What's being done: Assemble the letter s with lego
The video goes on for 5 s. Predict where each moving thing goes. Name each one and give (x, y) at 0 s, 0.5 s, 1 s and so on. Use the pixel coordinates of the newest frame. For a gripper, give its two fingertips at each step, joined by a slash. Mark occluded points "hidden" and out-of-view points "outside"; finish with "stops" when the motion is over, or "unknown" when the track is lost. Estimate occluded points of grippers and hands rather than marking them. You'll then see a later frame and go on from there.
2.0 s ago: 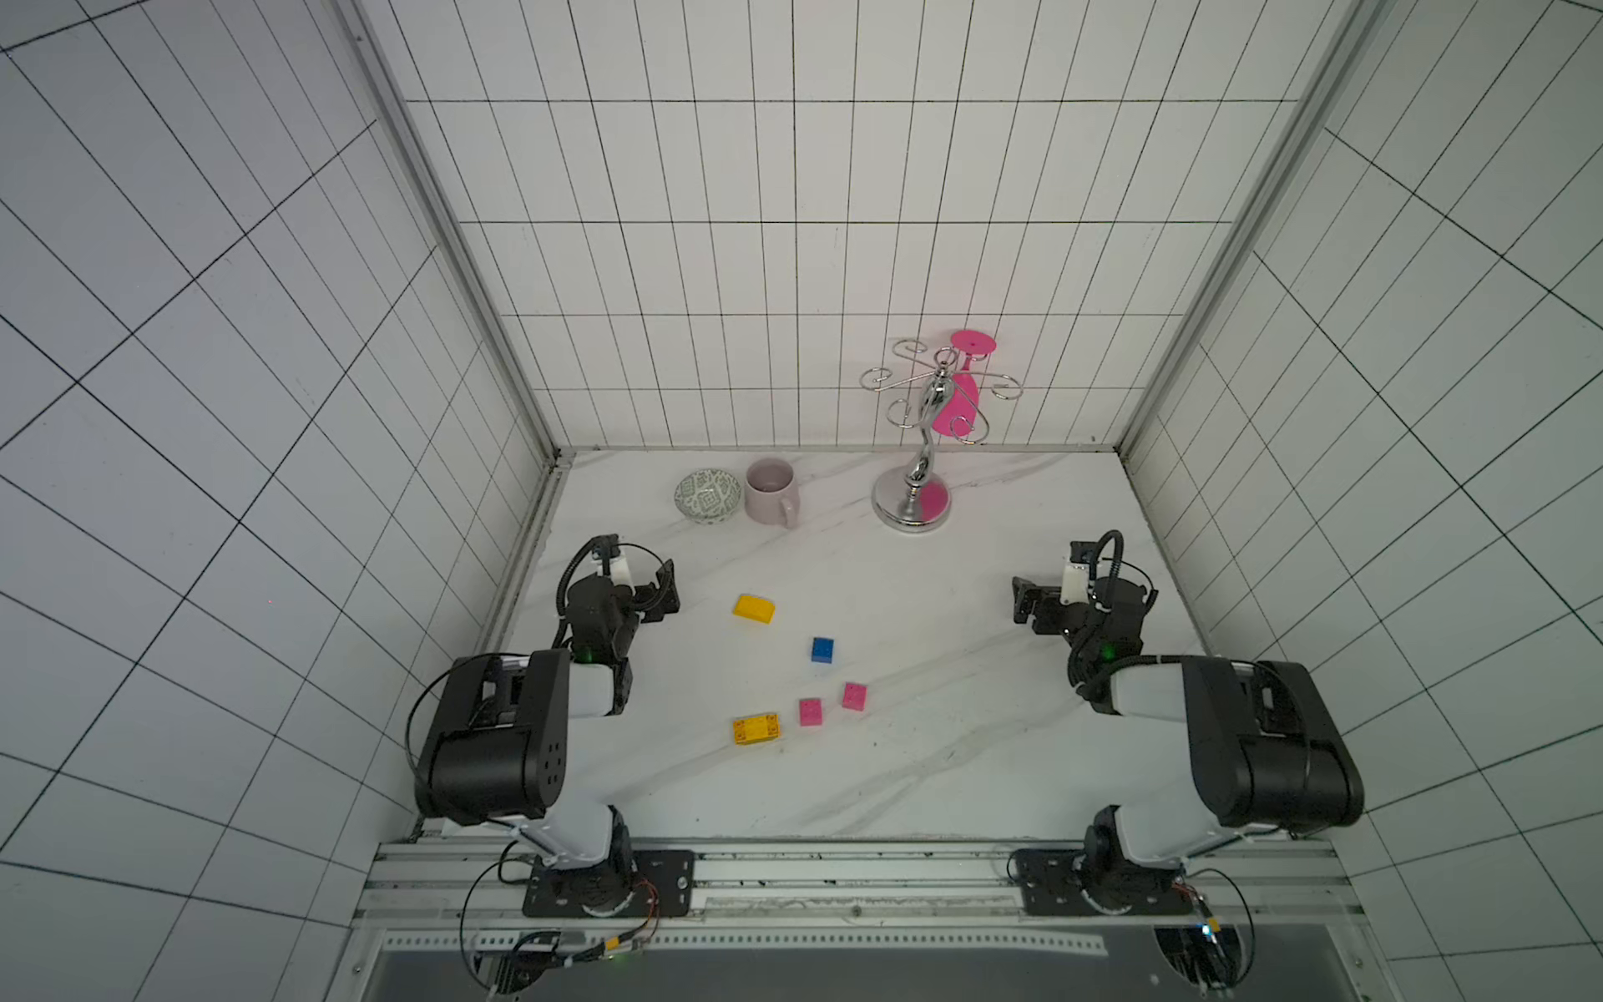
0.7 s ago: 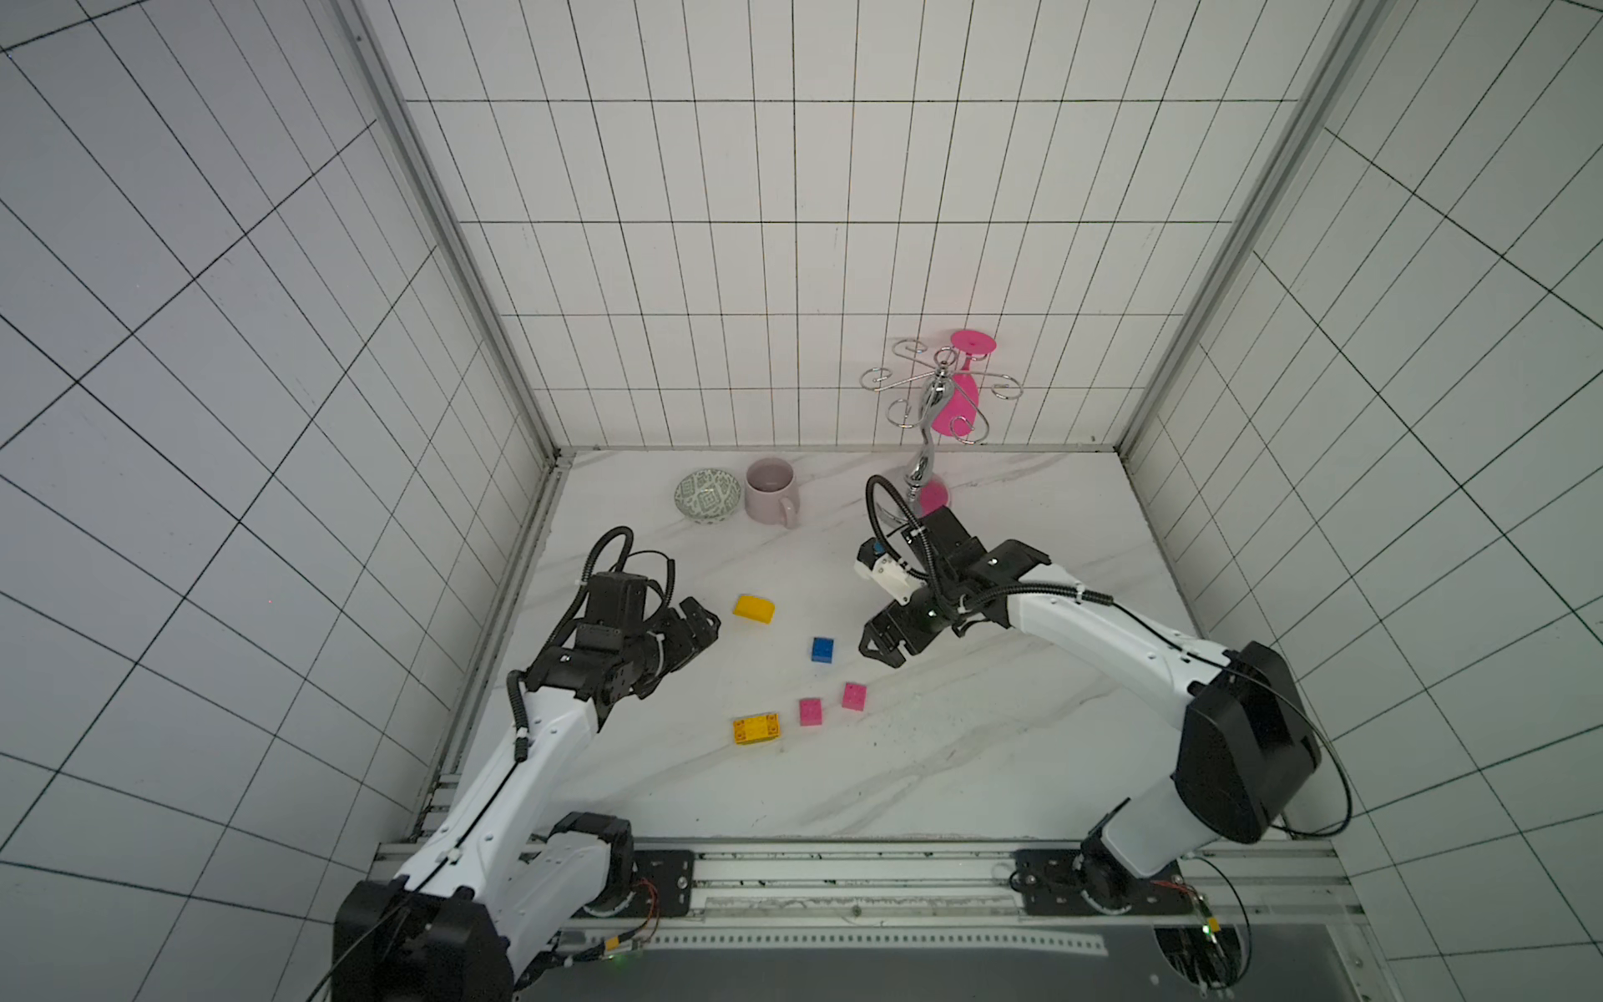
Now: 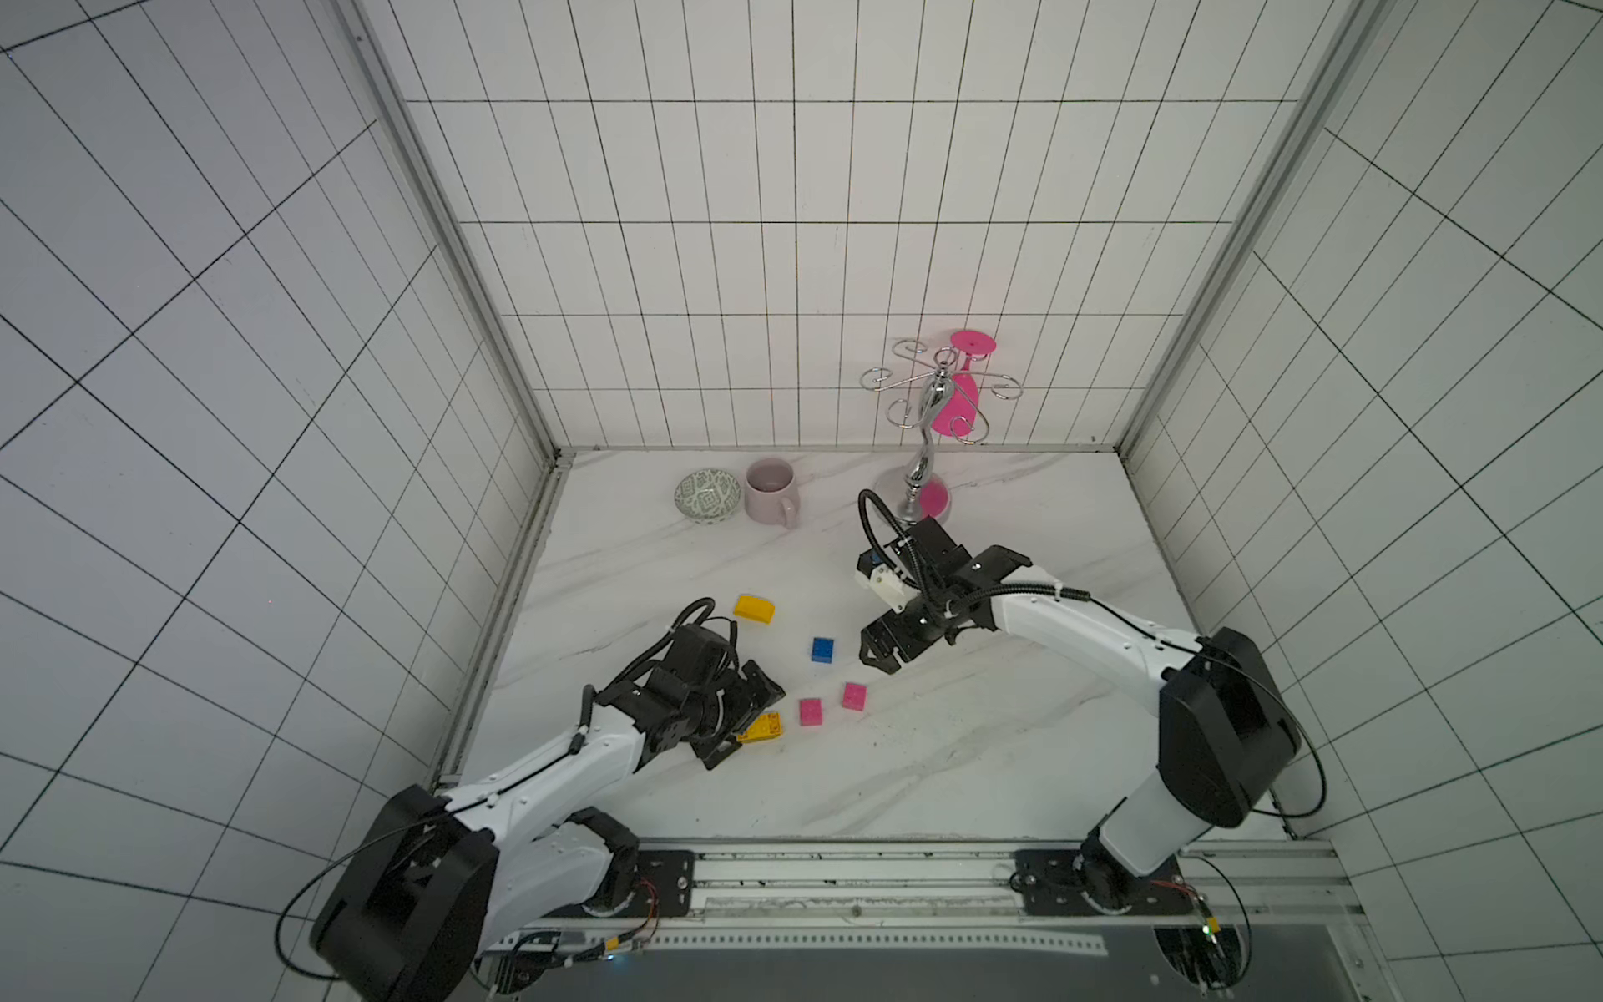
robot's left gripper: (741, 738)/(782, 692) (753, 702)/(797, 661) (700, 678)/(743, 636) (685, 685)/(727, 641) (686, 690)/(728, 647) (686, 691)/(729, 648) (679, 655)/(723, 616) (675, 656)/(721, 619) (675, 664)/(721, 626) stops
robot's right gripper: (864, 658)/(902, 630) (869, 662)/(904, 635) (830, 656)/(855, 624) (816, 669)/(831, 638) (817, 665)/(831, 637) (819, 657)/(826, 641) (797, 648)/(809, 633) (772, 701)/(784, 684) (782, 718)/(793, 701) stops

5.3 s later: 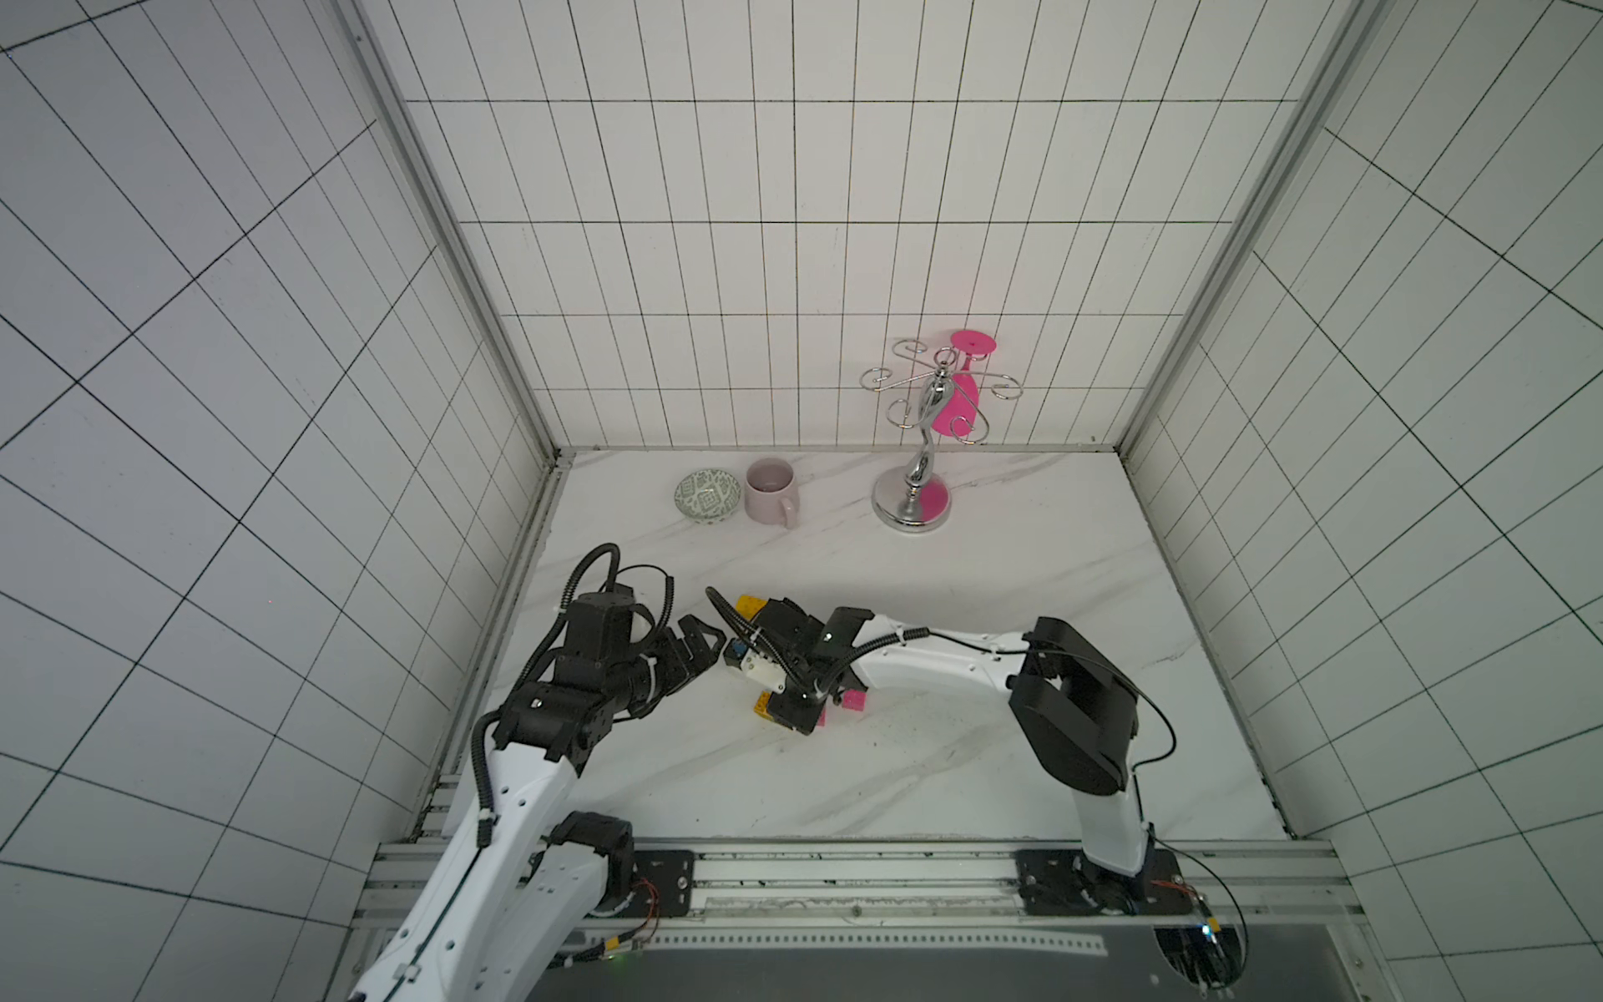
pink lego brick: (854, 696) (854, 696) (854, 696) (854, 696) (854, 696) (854, 696) (854, 696) hidden hidden hidden (814, 744)
robot's right gripper: (780, 722)/(789, 703) (781, 723)/(787, 703) (781, 722)/(787, 702) (781, 721)/(788, 700) (789, 725)/(800, 686) (807, 671)/(838, 615) (874, 715)/(902, 670) (853, 715)/(874, 676) (851, 705)/(863, 681) (837, 713)/(846, 695) (813, 754)/(822, 736)

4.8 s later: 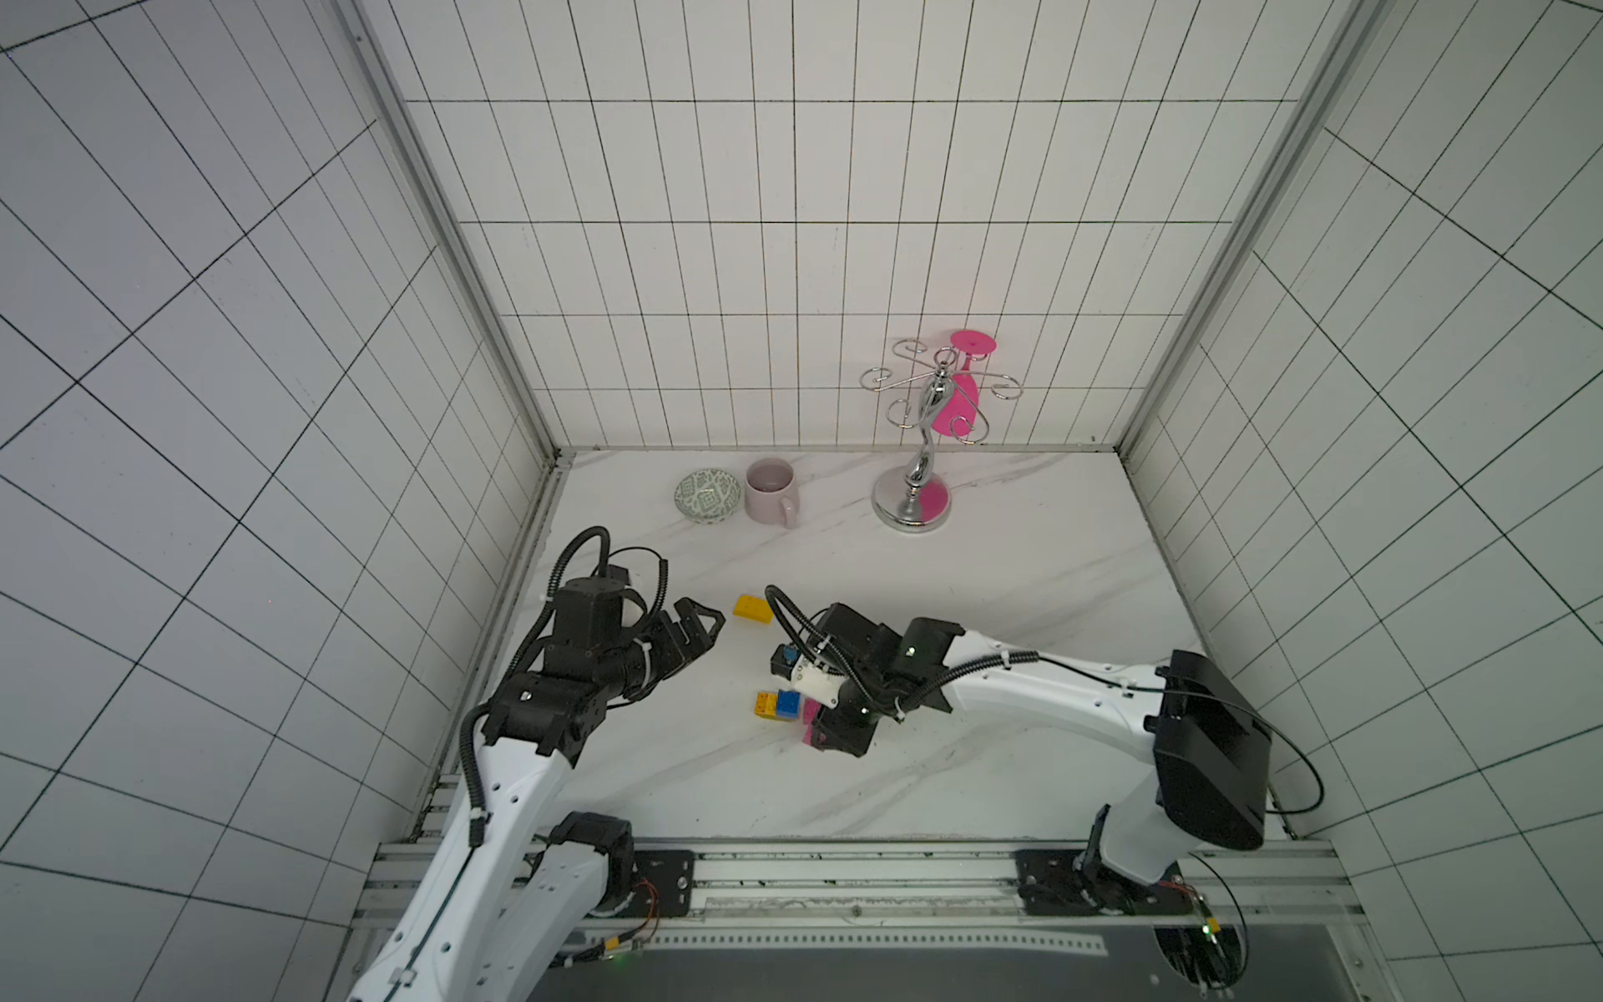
pink lego brick: (814, 711) (814, 711) (814, 711) (814, 711) (814, 712) (814, 715) (814, 716) hidden hidden hidden (897, 654)
pink lego brick: (817, 731) (822, 735) (824, 724) (820, 716) (816, 717) (814, 719) (814, 719) hidden hidden hidden (897, 649)
robot's right gripper: (817, 742)/(826, 724) (819, 745)/(828, 727) (814, 726)/(821, 706) (815, 726)/(821, 706) (813, 726)/(818, 707) (813, 731)/(816, 711) (826, 717)/(831, 697) (857, 689)/(869, 675) (861, 660)/(879, 654) (869, 654)/(902, 646) (871, 631)/(921, 625)

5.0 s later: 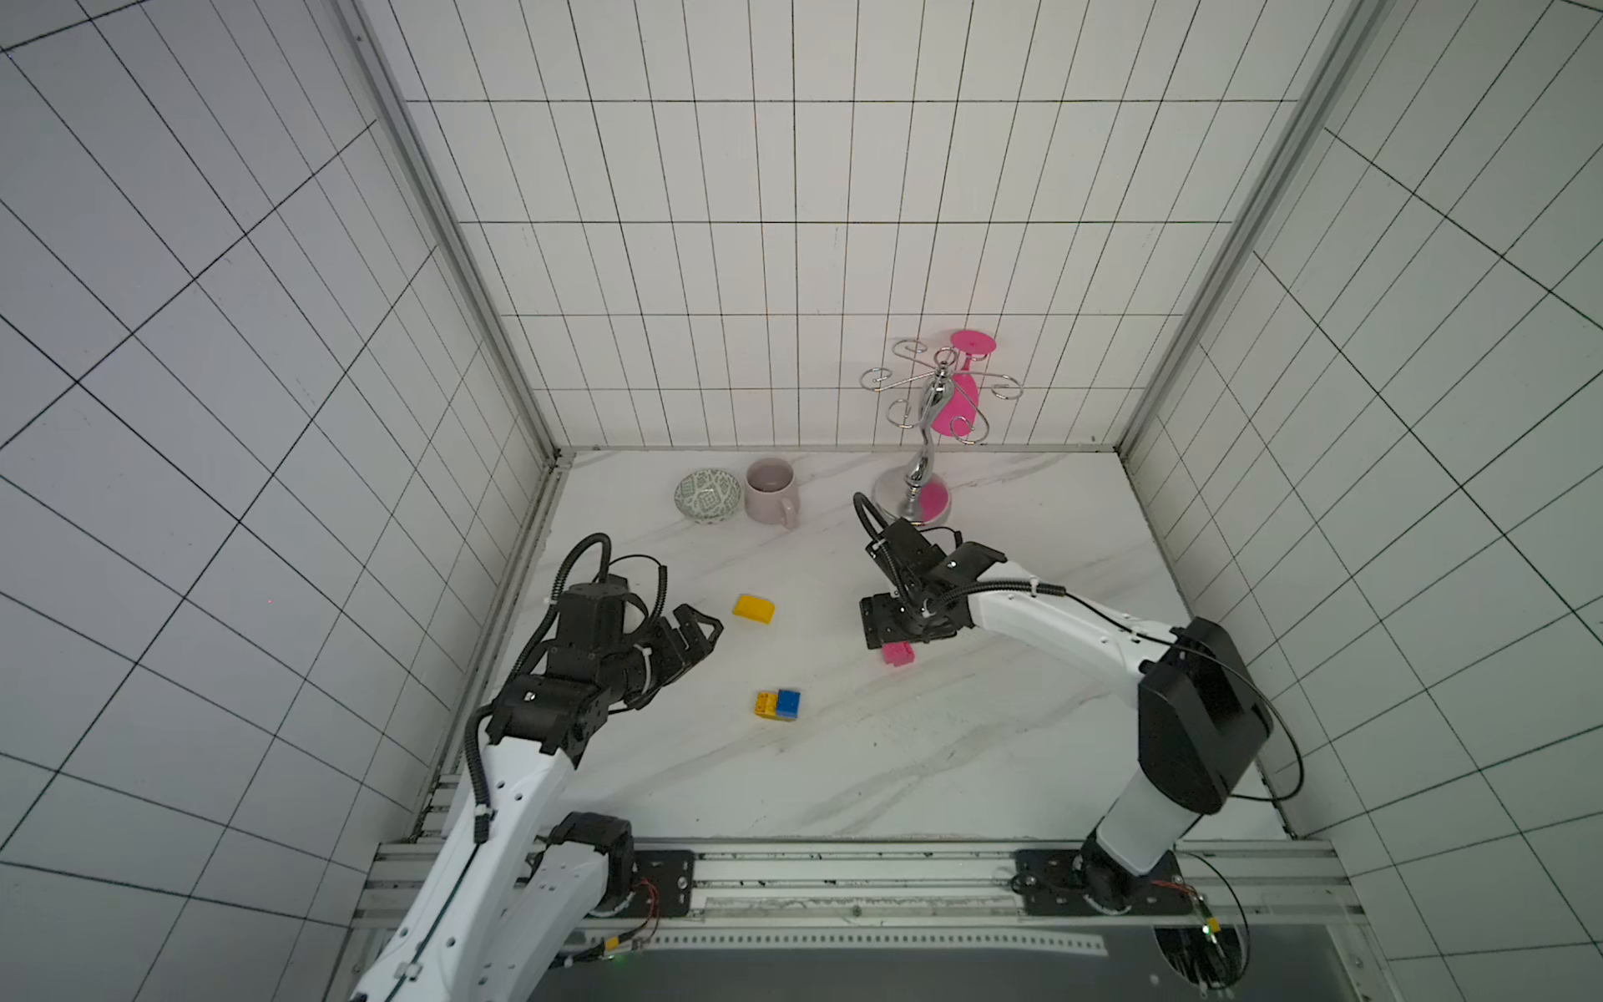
pink lego brick: (897, 654) (897, 654) (882, 654) (877, 651) (877, 651) (874, 649) (873, 645) (872, 641) (833, 662) (795, 682) (771, 693)
pink lego brick: (897, 649) (897, 649) (882, 649) (874, 646) (874, 646) (874, 646) (873, 643) (872, 639) (833, 658) (795, 677) (771, 688)
robot's left gripper: (674, 663)/(720, 625) (675, 661)/(722, 625) (673, 662)/(722, 628) (670, 664)/(720, 630) (674, 670)/(721, 635) (674, 669)/(721, 635) (673, 669)/(721, 635) (673, 669)/(721, 634) (671, 666)/(718, 631) (648, 629)/(697, 599) (643, 633)/(694, 604)
robot's right gripper: (871, 631)/(921, 626) (896, 620)/(936, 638) (873, 626)/(906, 654) (875, 656)/(917, 659) (879, 700)/(899, 663) (880, 676)/(895, 641) (880, 666)/(889, 645) (878, 659)/(885, 643) (823, 665)/(829, 645) (782, 711)/(785, 689) (781, 709)/(785, 687)

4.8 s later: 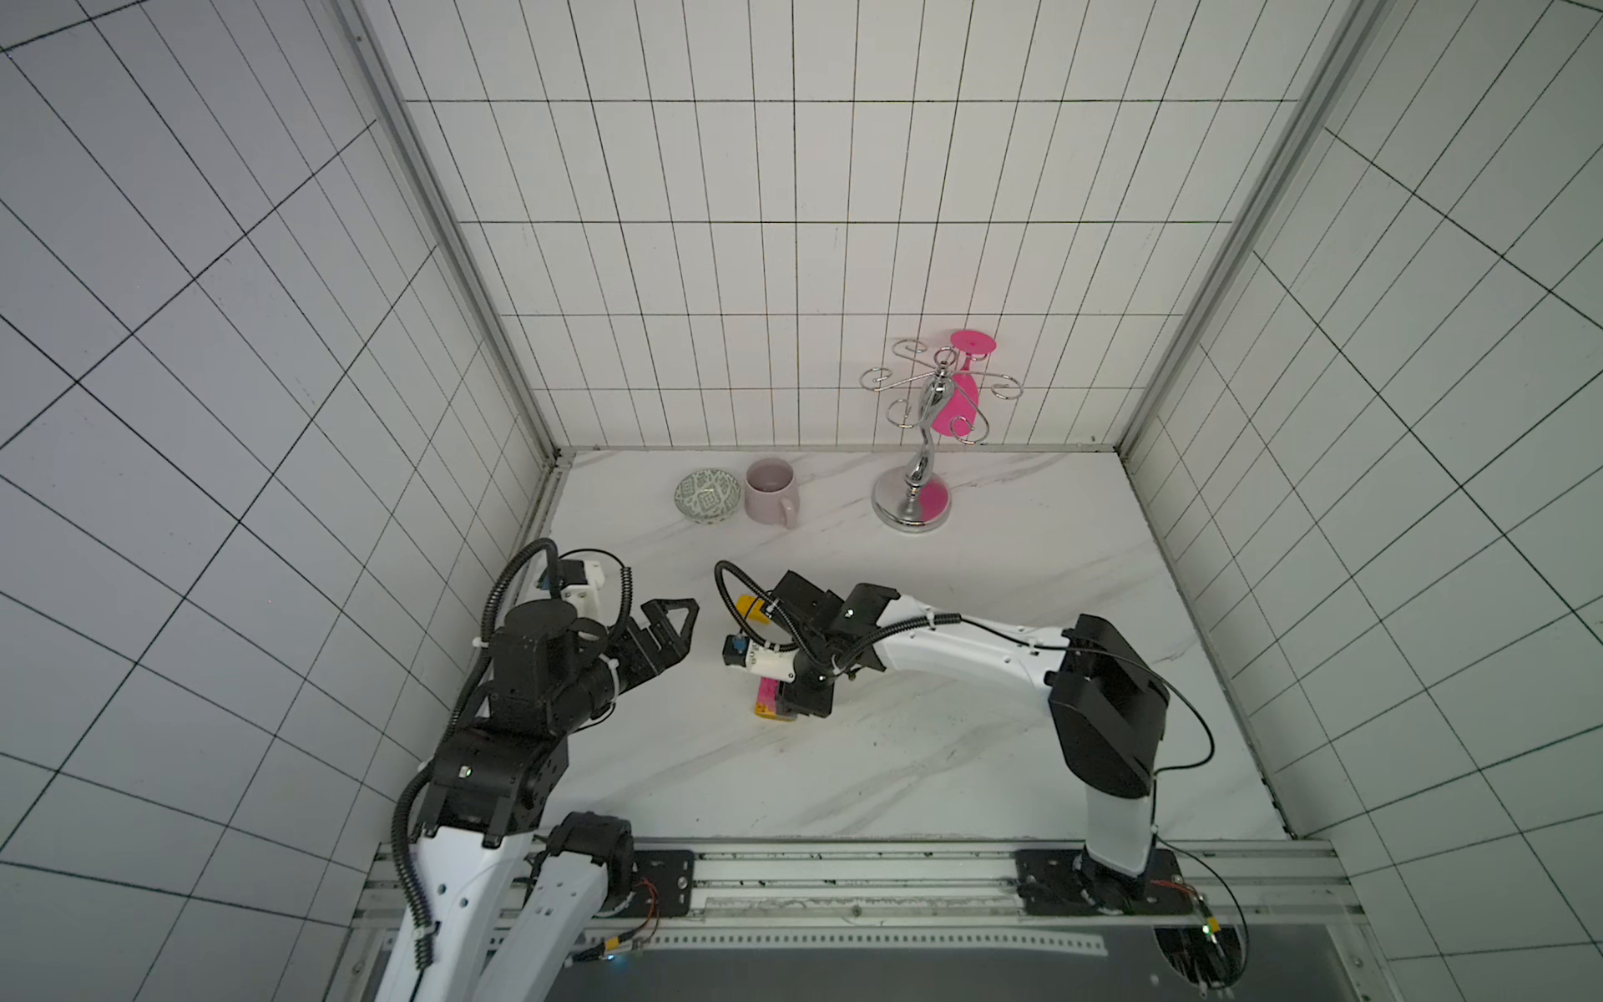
robot's left gripper: (644, 633)/(694, 604) (644, 636)/(695, 607) (644, 637)/(695, 608) (644, 638)/(696, 609) (644, 642)/(695, 613) (643, 646)/(694, 616) (622, 643)/(678, 617) (600, 633)/(663, 611) (571, 627)/(640, 606) stops

